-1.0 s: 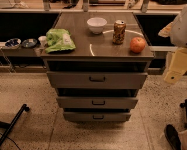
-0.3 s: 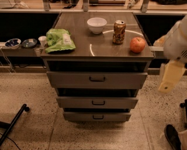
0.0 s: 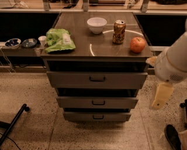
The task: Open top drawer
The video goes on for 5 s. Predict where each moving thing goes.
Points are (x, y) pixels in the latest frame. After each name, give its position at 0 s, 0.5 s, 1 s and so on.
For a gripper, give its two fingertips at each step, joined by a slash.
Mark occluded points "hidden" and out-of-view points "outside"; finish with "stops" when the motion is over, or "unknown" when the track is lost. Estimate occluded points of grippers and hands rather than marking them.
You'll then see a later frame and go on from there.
grey drawer with black handle: (97, 76) (97, 76) (97, 76) (97, 76) (97, 76) (97, 76) (97, 76) (97, 76) (97, 78) (97, 81) (96, 84)
robot gripper with yellow fingers: (147, 61)/(154, 108) (141, 67)/(150, 112) (131, 69)/(141, 110) (118, 73)/(126, 107) (111, 71)/(117, 102) (111, 68)/(116, 96) (111, 68)/(116, 93) (112, 71)/(117, 96) (111, 75)/(118, 102) (114, 80)/(122, 107) (117, 86)/(126, 113)

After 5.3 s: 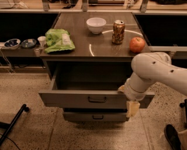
grey drawer with black handle: (96, 86) (97, 87) (97, 88) (97, 88) (97, 88) (97, 89) (97, 91) (97, 92) (96, 96) (97, 98) (97, 99)
robot gripper with yellow fingers: (118, 90)/(129, 117) (121, 83)/(132, 108) (117, 83)/(126, 102) (111, 86)/(117, 97) (104, 89)/(107, 92) (104, 94)/(106, 96) (104, 97)/(107, 100) (105, 100)/(108, 103) (105, 105)/(108, 109) (105, 108)/(108, 111) (106, 111)/(109, 115)

